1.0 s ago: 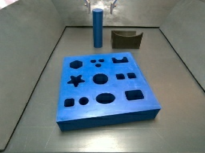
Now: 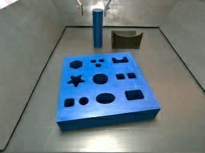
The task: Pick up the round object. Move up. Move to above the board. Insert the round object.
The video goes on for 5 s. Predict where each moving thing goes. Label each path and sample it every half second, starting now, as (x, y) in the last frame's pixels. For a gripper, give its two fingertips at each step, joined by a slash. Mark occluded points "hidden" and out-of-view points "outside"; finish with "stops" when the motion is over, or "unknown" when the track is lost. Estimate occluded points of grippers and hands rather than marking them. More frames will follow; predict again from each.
blue cylinder: (98, 28) (97, 28) (95, 27) (94, 26) (93, 25) (92, 24) (91, 23) (90, 23) (88, 22) (87, 21) (86, 20)
gripper: (105, 17)/(84, 16) (99, 18)/(90, 19) (100, 18)/(90, 18) (99, 18)/(90, 18) (99, 18)/(90, 19) (99, 18)/(90, 19) (99, 18)/(90, 19) (99, 18)/(90, 19) (99, 18)/(90, 19) (99, 18)/(90, 19) (93, 12)/(84, 13)

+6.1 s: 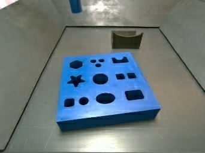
blue cylinder: (75, 2) (84, 3) (94, 4) (100, 6) (101, 13) (99, 28) (94, 42) (98, 52) (100, 53) (101, 55) (99, 62)
gripper: outside outside outside outside outside (107, 11)/(89, 12) (105, 28)/(88, 29) (107, 38)/(90, 37) (111, 39)/(94, 37) (113, 38)/(97, 36) (110, 51)/(95, 48)

